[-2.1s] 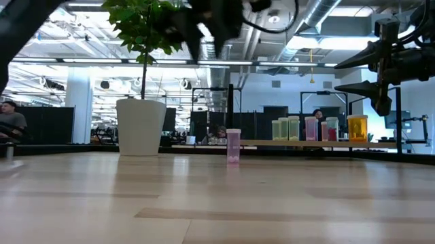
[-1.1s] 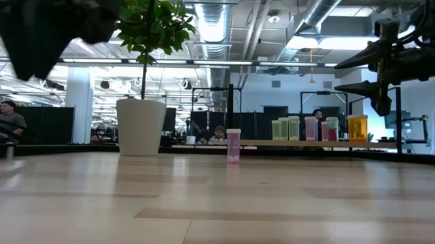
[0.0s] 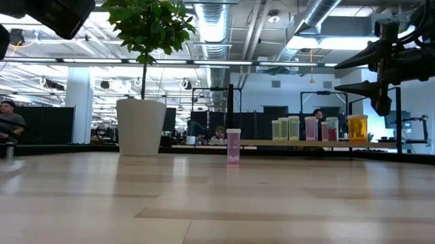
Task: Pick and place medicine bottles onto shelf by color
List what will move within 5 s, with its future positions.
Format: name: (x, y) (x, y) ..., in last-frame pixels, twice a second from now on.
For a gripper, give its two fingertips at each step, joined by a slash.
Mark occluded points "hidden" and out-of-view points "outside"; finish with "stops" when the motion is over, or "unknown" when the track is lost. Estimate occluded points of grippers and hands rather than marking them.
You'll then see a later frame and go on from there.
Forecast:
blue pill bottle: hidden hidden hidden hidden hidden hidden (155, 117) (190, 125) (196, 130) (200, 135) (202, 138)
robot's left gripper: outside outside outside outside outside (34, 130)/(35, 126) (159, 122)/(165, 120) (185, 129)/(193, 126) (192, 132)/(199, 132) (196, 138)/(203, 138) (200, 138)/(207, 138)

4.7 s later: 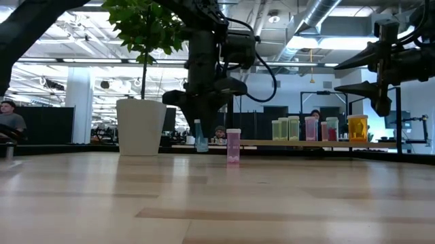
blue pill bottle: (201, 136) (203, 139) (202, 144) stops
robot's left gripper: (197, 138)/(204, 138) (199, 142)/(207, 142) (198, 148)/(205, 148) (196, 148)/(207, 147) (193, 116)/(213, 114) (186, 77)/(205, 74) (107, 64)/(120, 63) outside/(2, 71) outside outside outside

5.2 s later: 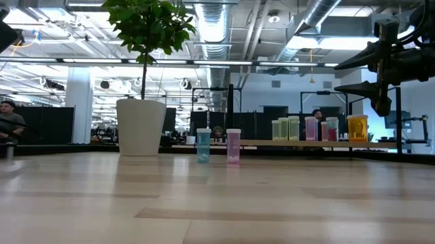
yellow pill bottle: hidden hidden hidden (41, 113) (145, 109) (202, 110) (233, 122) (227, 140) (220, 146) stops
robot's left gripper: outside outside outside (29, 114)/(27, 111) (140, 113)/(147, 109) (196, 114)/(206, 109) (225, 122)/(237, 120) (221, 139)/(231, 139) (212, 151)/(223, 151) (209, 152)/(227, 154) (211, 100)/(236, 100)

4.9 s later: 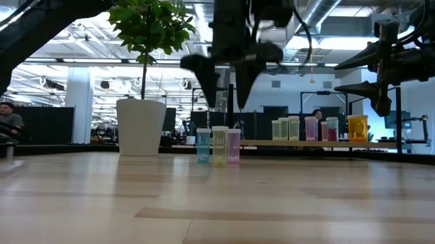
robot's left gripper: (212, 112)/(238, 112) (202, 37)/(220, 31) (130, 35)/(139, 34) (134, 69)/(139, 64) (132, 68)/(132, 60) (122, 63)/(119, 54) (121, 68)/(118, 59) stops
robot's right gripper: (337, 76)/(338, 98) (337, 76)/(338, 98) (337, 76)/(338, 98) (337, 76)/(338, 98) (337, 76)/(338, 98) (337, 76)/(338, 98) (337, 76)/(338, 98) (337, 76)/(338, 98) (337, 76)/(338, 98) (337, 56)/(335, 79) (347, 24)/(340, 47)

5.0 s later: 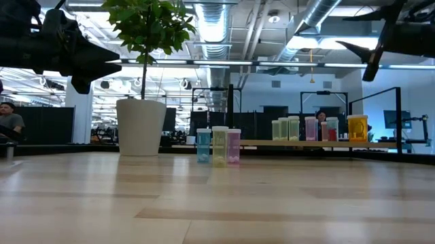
robot's right gripper: (347, 24)/(340, 47) (339, 13)/(333, 36) (290, 31)/(292, 53) (264, 78)/(271, 98) (255, 89)/(268, 106) (264, 80)/(283, 94) (242, 89)/(260, 103) (221, 97)/(240, 108) (231, 109)/(252, 118) (220, 117)/(243, 124) (220, 123)/(245, 130)

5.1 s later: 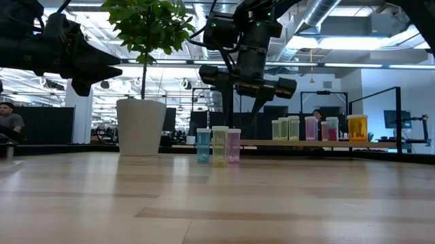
pink pill bottle: (233, 146) (233, 146) (233, 146) (234, 152) (235, 156) (236, 156) (236, 156) (237, 157) (238, 157) (246, 157) (254, 157)
robot's right gripper: (221, 124)/(246, 130) (222, 124)/(246, 131) (218, 129)/(242, 137) (217, 141)/(241, 148) (215, 150)/(239, 158) (223, 151)/(248, 157) (221, 152)/(246, 158) (220, 152)/(244, 158) (219, 154)/(243, 160) (226, 163)/(251, 168) (258, 169)/(284, 169)

